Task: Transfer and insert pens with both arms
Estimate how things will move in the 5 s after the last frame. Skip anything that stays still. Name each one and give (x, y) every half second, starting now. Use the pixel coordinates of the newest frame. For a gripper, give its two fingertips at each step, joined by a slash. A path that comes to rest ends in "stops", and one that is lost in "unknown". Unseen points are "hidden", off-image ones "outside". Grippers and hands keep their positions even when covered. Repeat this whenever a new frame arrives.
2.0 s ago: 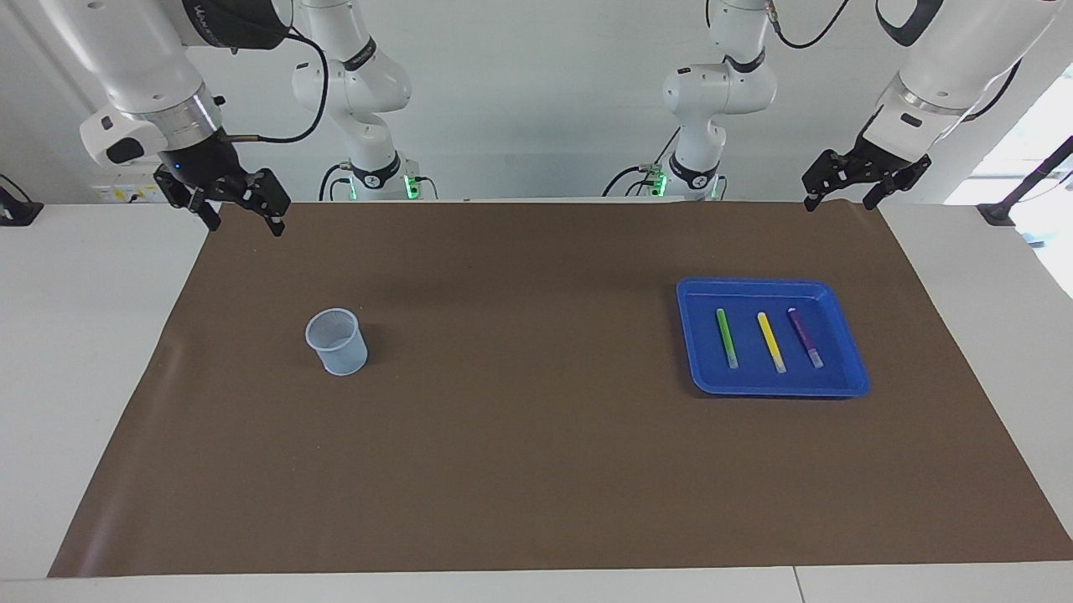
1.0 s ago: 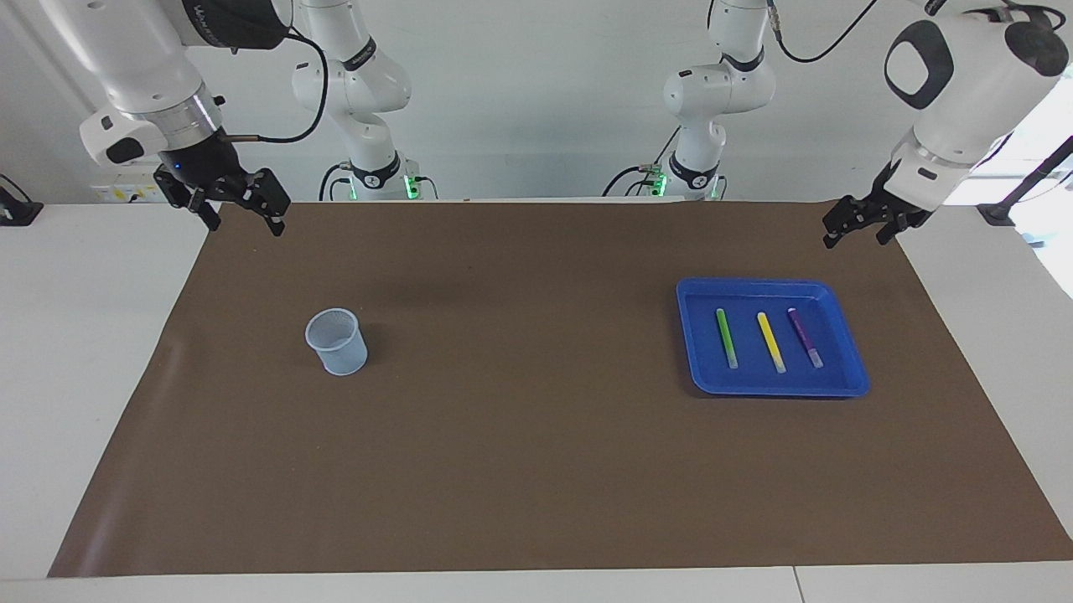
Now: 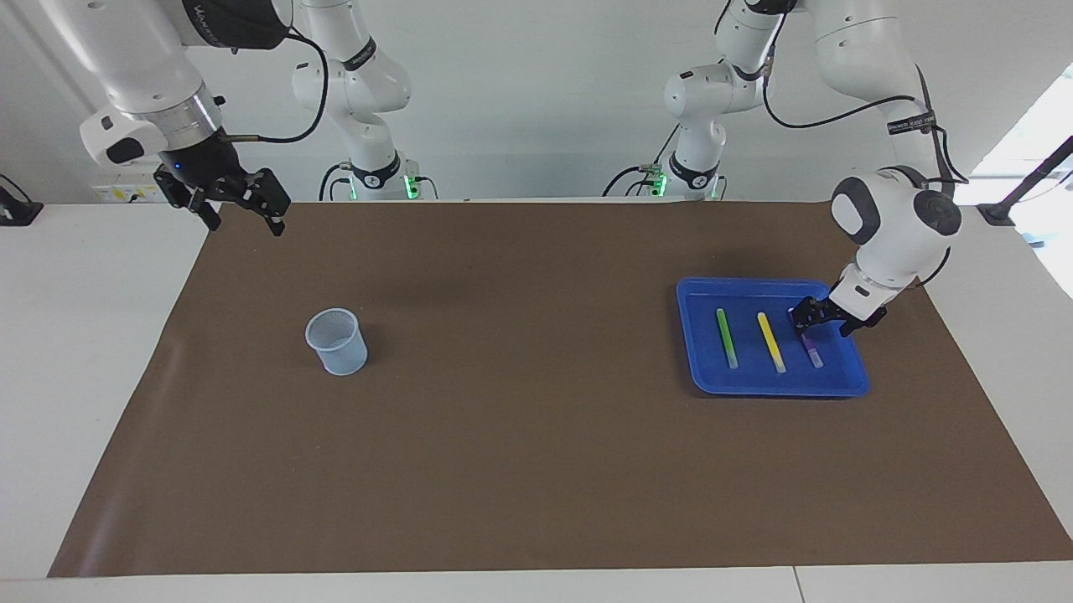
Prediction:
purple pen: (805, 337) (805, 337) (805, 337) (811, 337) (813, 335) (805, 321) (745, 285) (666, 261) (616, 247) (576, 233) (570, 232)
robot's left gripper: (802, 330)/(844, 331) (801, 340)/(837, 340) (804, 345)/(832, 345) (813, 346)/(821, 346) (813, 346)/(821, 347) (820, 327)/(828, 326) (742, 297)/(746, 292) (660, 269)/(660, 262) (599, 257)/(597, 249) (578, 244)/(576, 237) (581, 247)/(578, 239)
robot's right gripper: (218, 226)/(277, 231) (218, 226)/(277, 231) (218, 226)/(277, 231) (218, 226)/(277, 231) (218, 226)/(277, 231) (220, 226)/(280, 231) (246, 228)/(303, 227) (352, 222)/(403, 211) (461, 215)/(513, 194) (499, 223)/(549, 202) (516, 224)/(566, 203)

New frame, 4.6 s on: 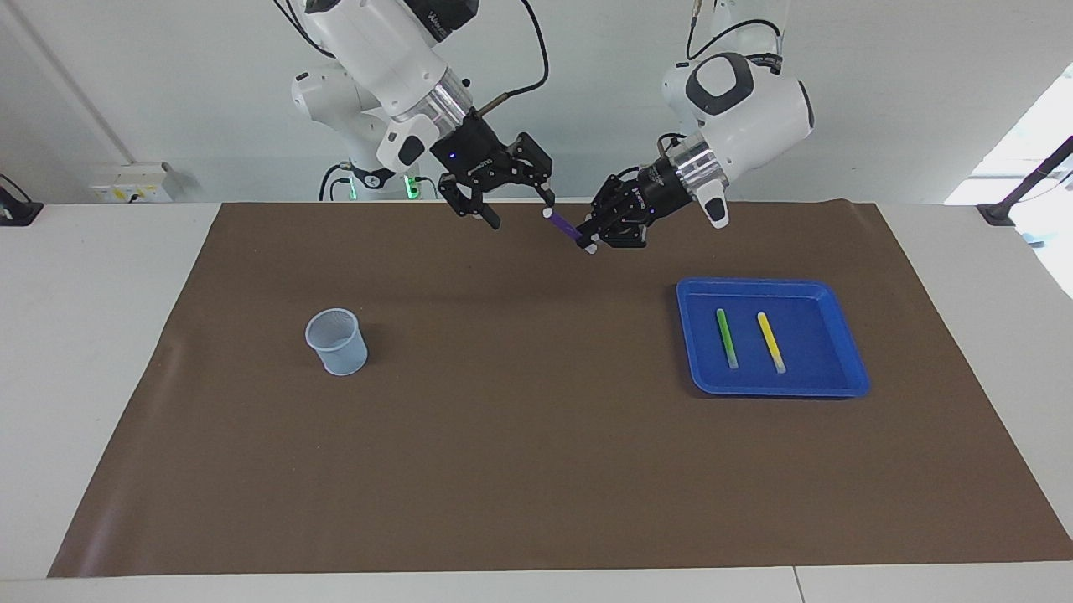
purple pen: (570, 231) (570, 232) (570, 233) (568, 236) (559, 243) (550, 250) (470, 286) (392, 314) (349, 324) (335, 330) (332, 342)
robot's left gripper: (580, 245)/(577, 238) (581, 247)/(578, 239) (578, 247)/(575, 240) (578, 248)/(575, 240) (579, 247)/(575, 239) (588, 251)/(573, 220) (619, 265)/(610, 233) (693, 272)/(716, 257) (752, 304)/(793, 298) (765, 346)/(809, 346) (767, 359)/(810, 361)
robot's right gripper: (502, 225)/(552, 204) (517, 226)/(567, 204) (529, 235)/(579, 213) (548, 233)/(572, 222) (556, 230)/(566, 226) (544, 239)/(554, 235) (465, 284)/(475, 281) (362, 314)/(373, 313) (322, 314)/(333, 313) (320, 316)/(331, 315) (309, 322)/(326, 321)

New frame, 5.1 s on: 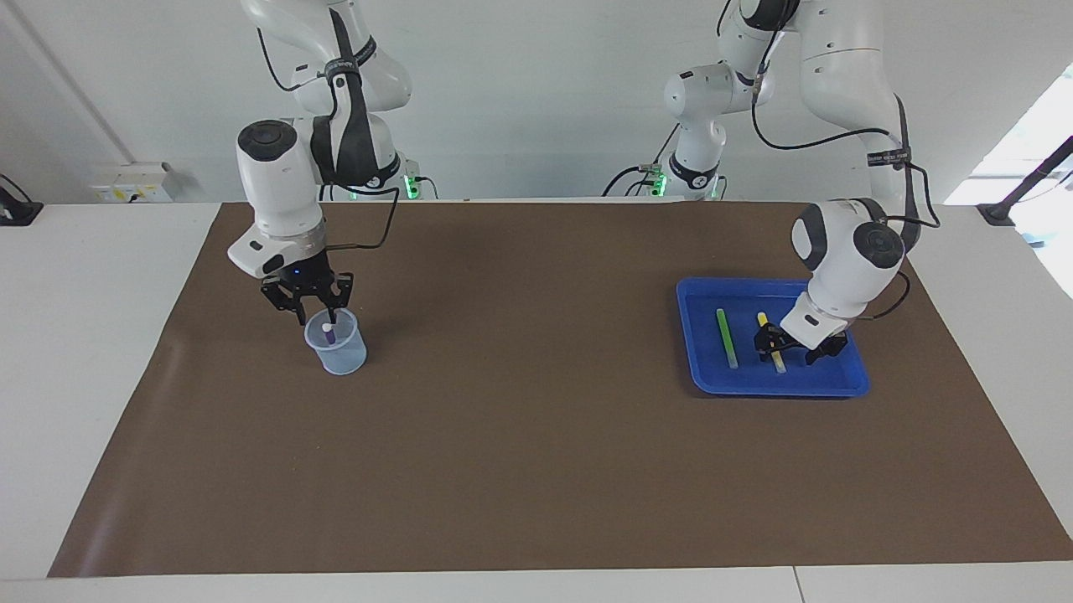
yellow pen: (771, 342) (772, 342) (777, 342) (779, 339) (778, 317) (728, 298) (625, 267) (572, 250) (545, 243) stops
robot's left gripper: (766, 356)/(808, 359) (766, 355)/(801, 357) (777, 357)/(785, 357) (784, 350)/(792, 351) (788, 334)/(796, 333) (711, 308)/(714, 302) (638, 285)/(638, 277) (584, 267)/(582, 259) (552, 258)/(550, 250) stops
robot's right gripper: (305, 322)/(332, 321) (275, 311)/(331, 309) (252, 258)/(312, 259) (223, 248)/(283, 250) (230, 246)/(289, 250) (234, 246)/(294, 249) (267, 248)/(324, 246) (378, 245)/(429, 231) (464, 248)/(514, 229) (492, 242)/(542, 223) (510, 245)/(545, 230)

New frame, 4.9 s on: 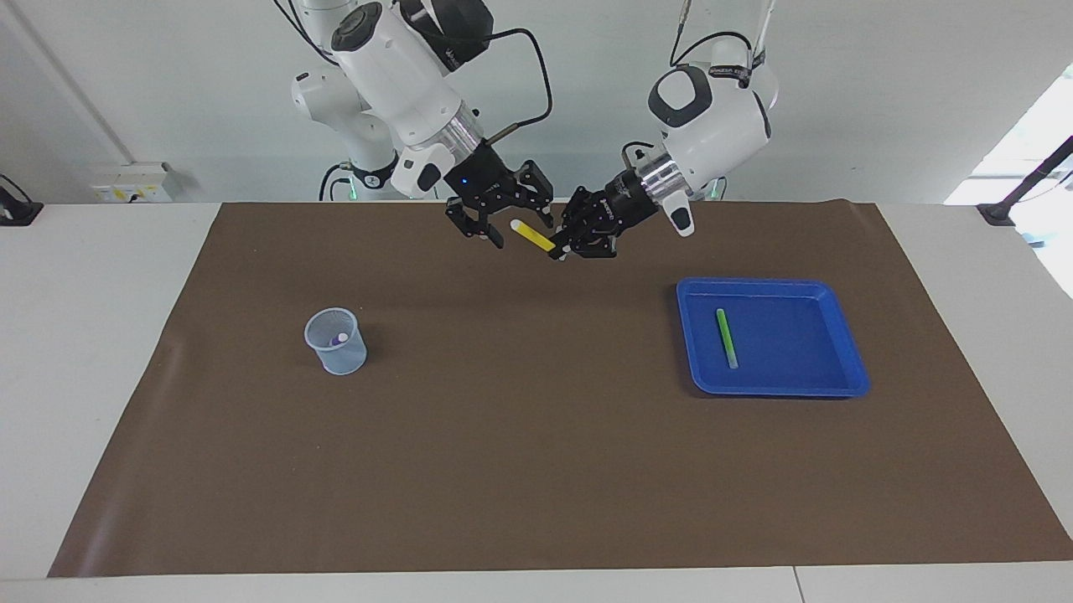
yellow pen: (538, 241) (538, 241) (538, 241) (476, 255) (412, 269) (348, 283) (335, 291) (331, 310) (335, 327) (339, 340) (339, 340)
robot's left gripper: (551, 256)/(548, 249) (550, 256)/(547, 249) (553, 260)/(547, 243) (575, 269)/(559, 229) (642, 283)/(641, 253) (720, 292)/(747, 278) (732, 327)/(773, 322) (711, 339)/(755, 340) (714, 344)/(749, 345) (723, 347)/(738, 347) (727, 347)/(734, 347)
robot's right gripper: (502, 243)/(550, 224) (525, 242)/(535, 238) (524, 242)/(534, 238) (500, 256)/(510, 252) (408, 292)/(418, 290) (341, 286)/(352, 285) (323, 292)/(335, 291) (321, 306)/(332, 305) (323, 314)/(334, 314) (306, 313)/(348, 310) (287, 300)/(343, 298)

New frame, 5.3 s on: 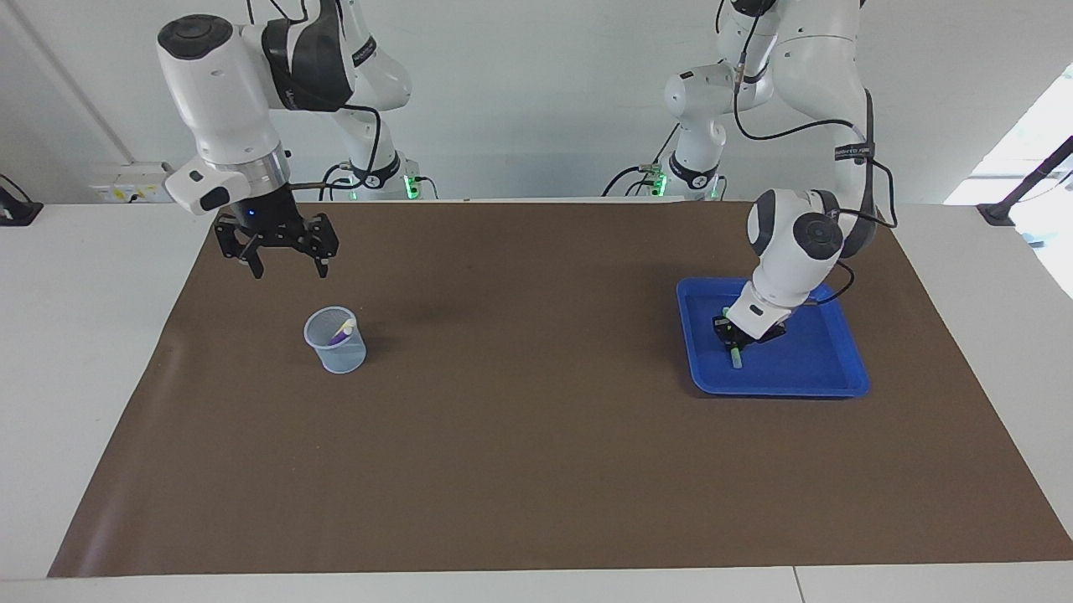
green pen: (733, 337) (748, 323) (725, 296) (686, 266) (614, 233) (566, 219) (554, 221) stops
robot's left gripper: (731, 346)/(739, 346) (747, 332)/(755, 332) (731, 308)/(737, 304) (692, 279)/(694, 273) (621, 249)/(622, 241) (570, 232)/(569, 225) (560, 235)/(557, 228) stops
robot's right gripper: (262, 274)/(322, 274) (230, 250)/(292, 254) (222, 247)/(281, 254) (236, 242)/(294, 250) (262, 234)/(320, 237) (372, 223)/(428, 207) (473, 229)/(526, 204) (508, 231)/(560, 205) (509, 227)/(558, 203) (536, 219)/(547, 214) (536, 219)/(546, 214)

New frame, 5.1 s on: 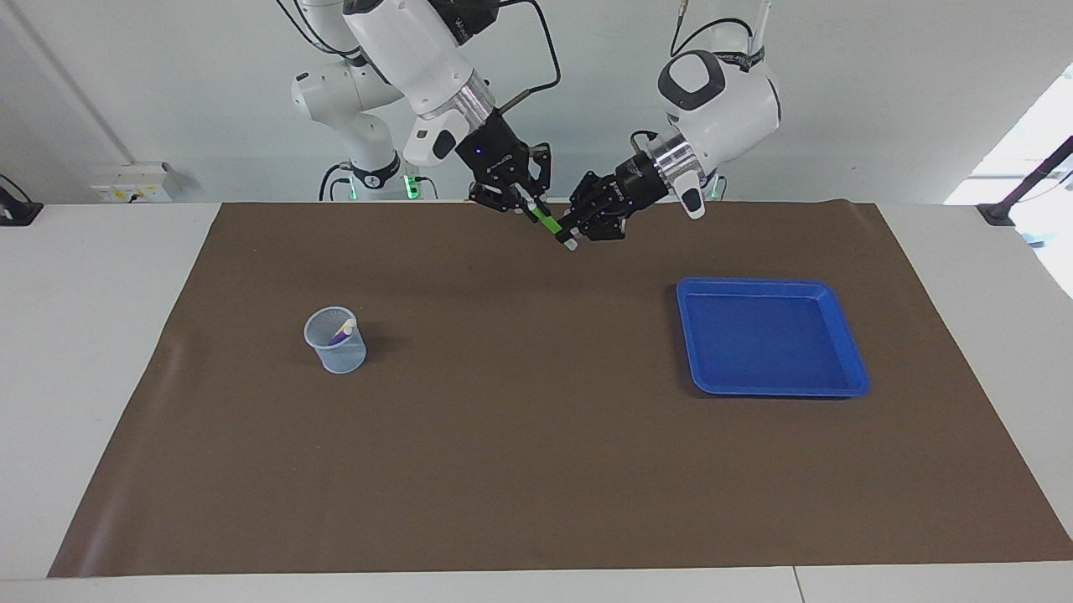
green pen: (552, 226) (496, 255) (384, 290) (317, 296) (311, 306) (316, 321) (323, 329) (334, 340) stops
robot's left gripper: (562, 244)/(554, 224) (586, 256)/(569, 218) (645, 274)/(645, 247) (734, 266)/(768, 252) (783, 245)/(838, 241) (775, 221)/(830, 219) (787, 207)/(842, 206) (784, 217)/(838, 215) stops
robot's right gripper: (534, 220)/(543, 215) (485, 247)/(495, 244) (366, 281)/(377, 279) (302, 287)/(313, 284) (300, 301)/(311, 299) (307, 314)/(317, 311) (311, 319)/(323, 317) (284, 320)/(335, 310) (240, 289)/(299, 281) (227, 245)/(289, 246) (237, 242)/(298, 246)

